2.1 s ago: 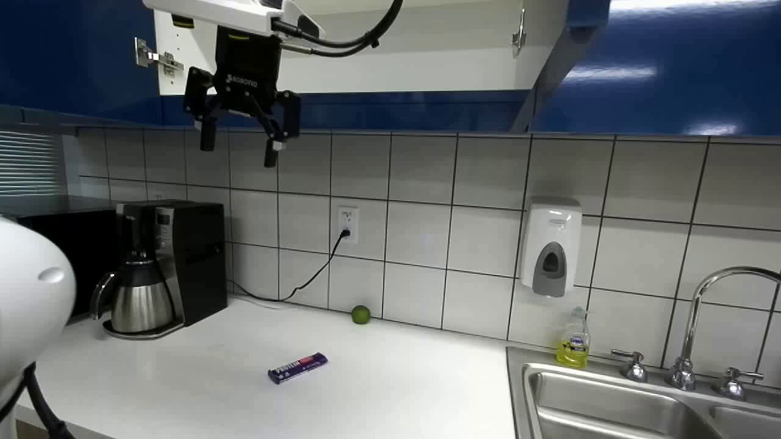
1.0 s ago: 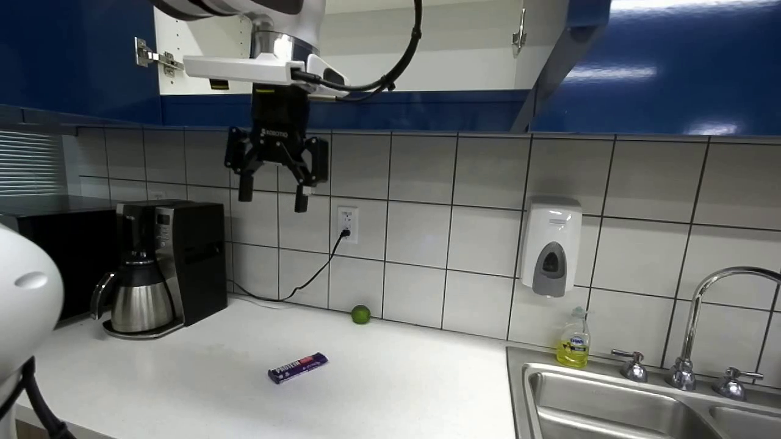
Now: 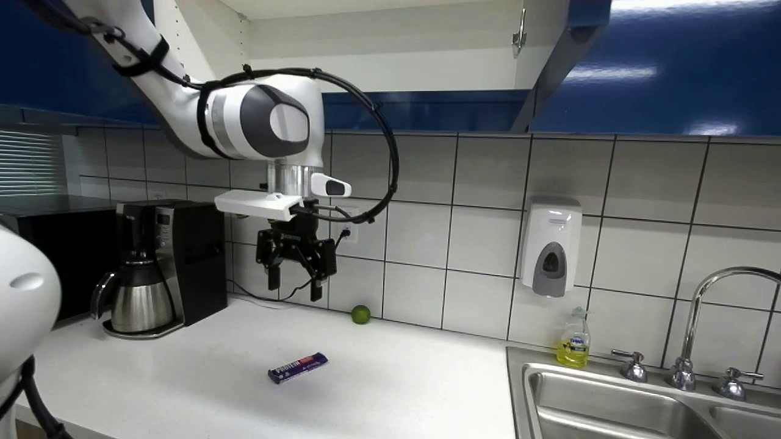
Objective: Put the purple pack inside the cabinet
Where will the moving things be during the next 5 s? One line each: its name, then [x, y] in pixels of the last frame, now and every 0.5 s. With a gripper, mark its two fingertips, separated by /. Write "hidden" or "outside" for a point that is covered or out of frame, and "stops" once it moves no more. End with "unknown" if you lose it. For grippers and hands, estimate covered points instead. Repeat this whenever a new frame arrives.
gripper: [317, 298]/[276, 289] [319, 330]/[283, 320] [325, 346]/[293, 337] [328, 350]/[297, 342] [327, 349]/[297, 341] [328, 349]/[300, 340] [317, 355]/[292, 345] [318, 367]/[294, 358] [317, 365]/[293, 356] [318, 366]/[293, 358] [314, 369]/[300, 365]

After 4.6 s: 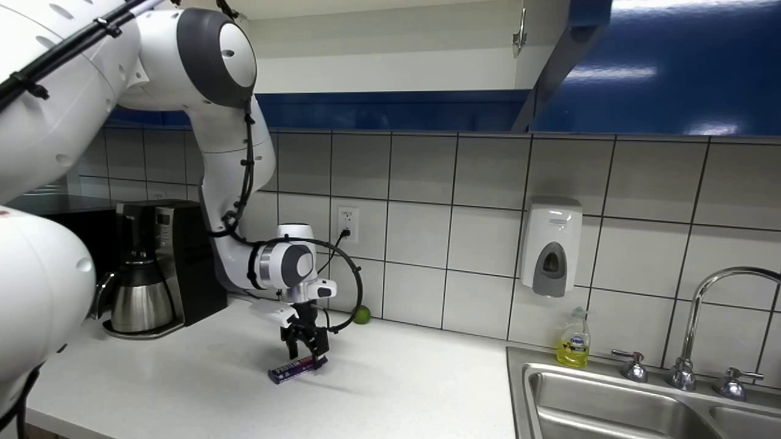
purple protein bar pack: [298, 368] [300, 363] [303, 357] [305, 350] [300, 324] [290, 312] [282, 299] [279, 268] [274, 224] [257, 186] [245, 144]
gripper: [318, 367]/[294, 359] [313, 369]/[302, 365] [313, 368]/[302, 364] [317, 350]/[307, 347] [314, 323]/[303, 320] [304, 310]/[291, 309] [296, 298]/[283, 296] [298, 263]/[285, 261] [288, 221]/[274, 219] [272, 182]/[258, 180] [258, 141]/[243, 140]

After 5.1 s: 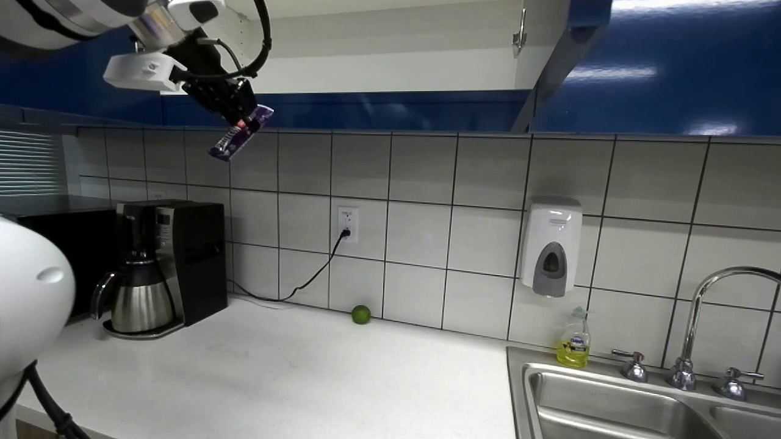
purple protein bar pack: [242, 133] [246, 89] [259, 67] [275, 57] [292, 66] [306, 76] [307, 94] stops
gripper: [256, 128]/[241, 127] [260, 82]/[245, 83] [273, 56]/[258, 58] [290, 51]/[276, 53] [306, 64]/[293, 64] [319, 74]/[307, 75] [333, 77]/[310, 79] [331, 72]/[303, 75] [315, 59]/[285, 62] [299, 52]/[266, 57] [295, 115]/[261, 114]

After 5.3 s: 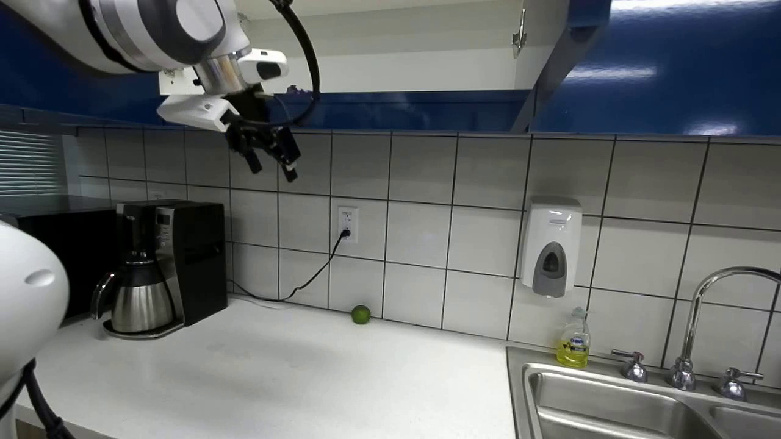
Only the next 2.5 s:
gripper: [293, 176]/[259, 170] [286, 249]/[250, 243] [275, 298]/[235, 293] [269, 322]/[228, 317] stops

